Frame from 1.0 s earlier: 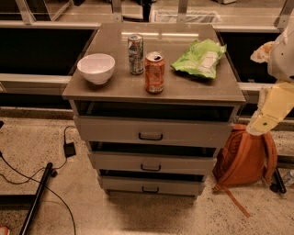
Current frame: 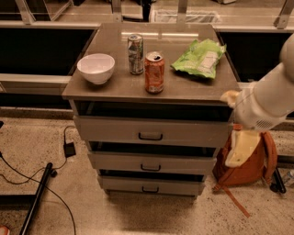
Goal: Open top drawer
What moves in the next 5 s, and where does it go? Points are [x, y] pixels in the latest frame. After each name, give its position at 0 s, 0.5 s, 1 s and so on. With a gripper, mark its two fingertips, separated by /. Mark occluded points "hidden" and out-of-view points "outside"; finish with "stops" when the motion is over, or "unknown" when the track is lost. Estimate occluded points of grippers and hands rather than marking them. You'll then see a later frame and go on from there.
grey top drawer: [153, 126] [153, 126] [153, 126] [153, 126] [153, 126] [153, 126] [153, 127] [153, 130] [153, 132] [153, 136] [153, 137]
robot gripper with yellow fingers: [221, 98]/[227, 164] [217, 102]/[224, 167] [212, 107]/[220, 169] [204, 111]/[214, 168] [195, 112]/[205, 164] [192, 114]/[198, 157] [191, 119]/[197, 156] [191, 126]/[197, 158] [192, 133]/[198, 160] [196, 143]/[204, 170] [200, 145]/[209, 175]

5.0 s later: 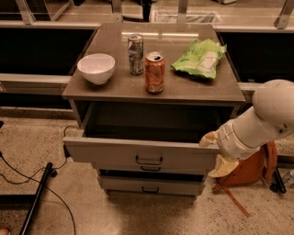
grey top drawer: [153, 137] [153, 137] [153, 137] [152, 137] [152, 139] [151, 143] [151, 146] [151, 150] [151, 151] [150, 154] [150, 159]
robot gripper with yellow fingers: [200, 145]/[209, 175] [195, 129]/[202, 158] [191, 126]/[196, 143] [189, 132]/[191, 136] [185, 141]/[187, 145] [185, 149]/[188, 153] [186, 156]/[189, 160] [186, 161]/[190, 165] [187, 166]/[191, 170] [185, 174]/[189, 178] [182, 184]/[186, 188]

